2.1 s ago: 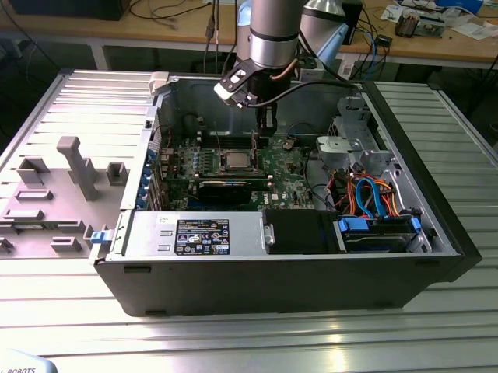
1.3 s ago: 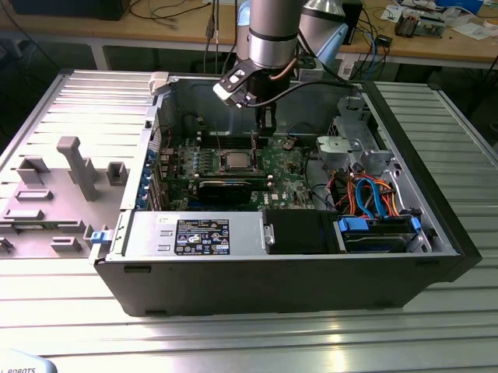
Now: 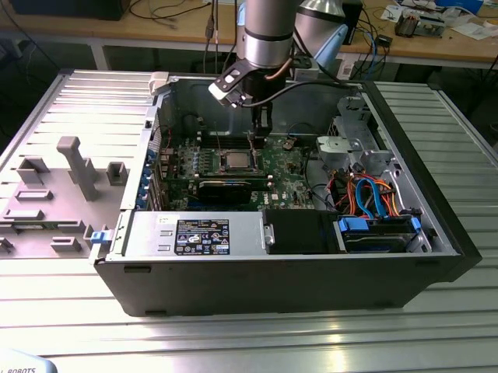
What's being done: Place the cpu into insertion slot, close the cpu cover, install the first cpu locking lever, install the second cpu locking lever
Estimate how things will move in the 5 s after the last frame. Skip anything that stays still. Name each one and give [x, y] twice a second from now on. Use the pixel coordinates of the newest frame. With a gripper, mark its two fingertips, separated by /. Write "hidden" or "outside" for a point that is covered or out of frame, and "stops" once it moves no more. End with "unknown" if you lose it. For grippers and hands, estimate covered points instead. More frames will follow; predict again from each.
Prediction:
metal CPU socket cover: [253, 150] [252, 150] [251, 150] [250, 151] [249, 151] [247, 152] [246, 152] [246, 153] [245, 154] [242, 156] [240, 158]
gripper: [259, 144]/[259, 144] [258, 144]/[258, 144] [257, 144]/[257, 144] [253, 145]/[253, 145] [251, 146]/[251, 146] [250, 146]/[250, 146] [247, 148]/[247, 147] [246, 149]/[246, 148] stops

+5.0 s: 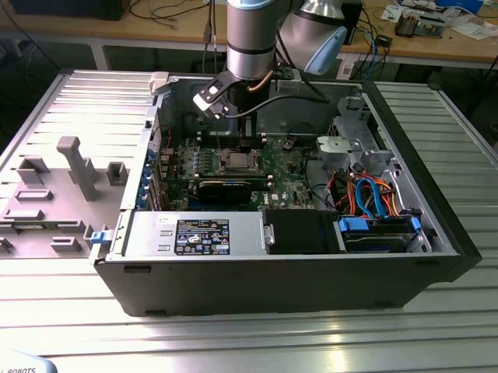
gripper: [246, 152]/[246, 151] [244, 152]/[244, 151] [242, 152]/[242, 151] [240, 152]/[240, 152] [234, 153]/[234, 152] [229, 157]/[229, 156] stops

